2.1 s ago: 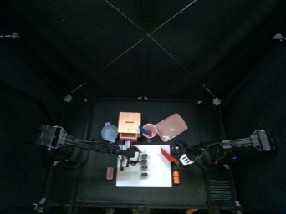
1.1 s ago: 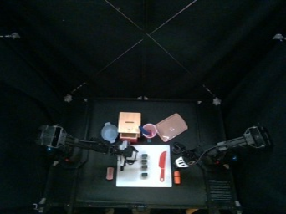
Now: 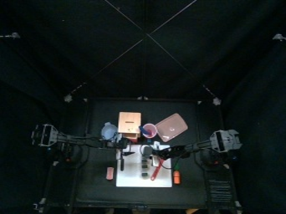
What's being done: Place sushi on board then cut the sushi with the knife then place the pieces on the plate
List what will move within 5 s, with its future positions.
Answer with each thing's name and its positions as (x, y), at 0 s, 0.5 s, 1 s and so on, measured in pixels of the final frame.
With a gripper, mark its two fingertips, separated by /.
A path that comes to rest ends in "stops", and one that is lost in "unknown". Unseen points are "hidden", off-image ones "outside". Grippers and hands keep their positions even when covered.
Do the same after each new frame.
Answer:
dark green sushi piece: (144, 157) (144, 157) (144, 157) (145, 156) (149, 153) (161, 143) (164, 131) stops
robot's right gripper: (147, 158)/(148, 151) (147, 160)/(147, 150) (147, 158)/(148, 148) (147, 159)/(148, 149) (151, 155)/(152, 149) (167, 142)/(170, 137) (166, 132)/(169, 128) (164, 134)/(169, 127) (160, 154)/(163, 145) (147, 166)/(149, 157) (144, 167)/(146, 158)

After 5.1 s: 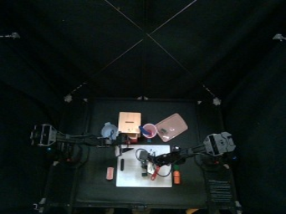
dark green sushi piece: (144, 162) (144, 162) (144, 162) (144, 162) (146, 159) (168, 140) (171, 128) (168, 127) stops
robot's right gripper: (144, 167)/(146, 158) (145, 163)/(147, 153) (145, 163)/(147, 154) (146, 164)/(148, 155) (149, 160)/(151, 154) (171, 139)/(175, 134) (172, 128)/(176, 124) (169, 129)/(173, 125) (169, 133)/(175, 126) (153, 164)/(154, 154) (146, 171)/(146, 161)

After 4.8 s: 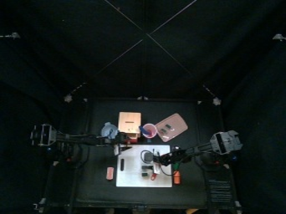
dark green sushi piece: (144, 168) (144, 168) (145, 167) (165, 147) (173, 131) (175, 125) stops
robot's right gripper: (147, 170)/(147, 160) (147, 172)/(147, 162) (148, 169)/(149, 162) (169, 143)/(172, 137) (177, 127)/(181, 123) (175, 127)/(179, 123) (174, 128)/(179, 123) (164, 144)/(166, 136) (153, 172)/(153, 162) (150, 178)/(149, 167) (148, 180)/(147, 170)

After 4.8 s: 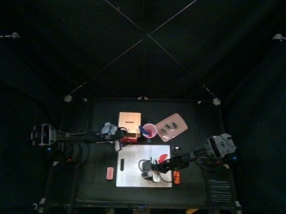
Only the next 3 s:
dark green sushi piece: (144, 175) (148, 170) (159, 154) (175, 129) (180, 122) stops
robot's right gripper: (148, 180)/(147, 169) (148, 177)/(148, 170) (164, 148)/(166, 142) (176, 127)/(181, 122) (181, 124)/(186, 121) (180, 125)/(185, 120) (180, 123)/(187, 118)

